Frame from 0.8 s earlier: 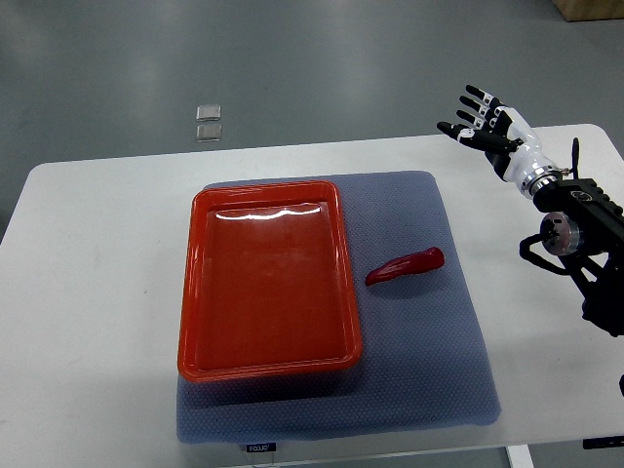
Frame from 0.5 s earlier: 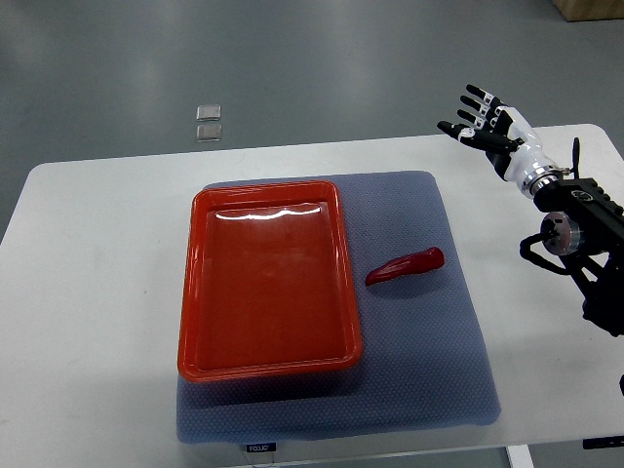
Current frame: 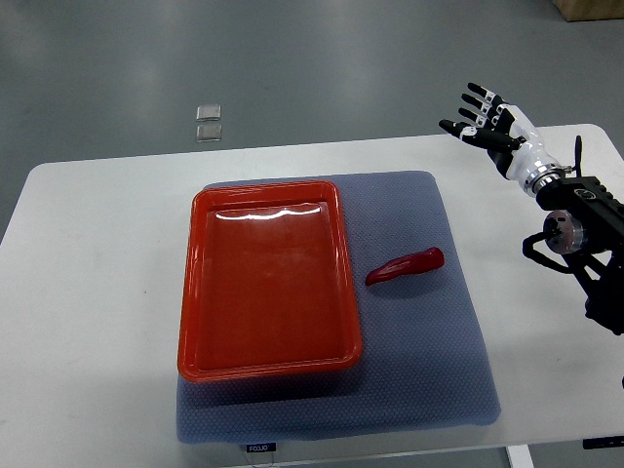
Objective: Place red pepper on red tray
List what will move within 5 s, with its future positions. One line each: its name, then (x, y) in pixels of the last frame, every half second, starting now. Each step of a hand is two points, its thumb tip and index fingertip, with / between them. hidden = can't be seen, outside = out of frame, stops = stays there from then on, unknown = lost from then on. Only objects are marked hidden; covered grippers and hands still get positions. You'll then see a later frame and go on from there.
red pepper: (405, 265) (405, 265) (405, 265) (405, 265) (405, 265) (405, 265) (405, 265) (408, 263) (344, 253) (276, 272) (270, 292)
white and black robot hand: (441, 123)/(469, 85) (447, 120)/(476, 79) (448, 146)/(463, 101) (441, 217)/(421, 163) (430, 277)/(384, 219) (421, 281)/(382, 239) (425, 278)/(390, 243) (424, 272)/(398, 252) (358, 261)/(336, 245) (293, 275)/(269, 258) (313, 245)/(287, 197)

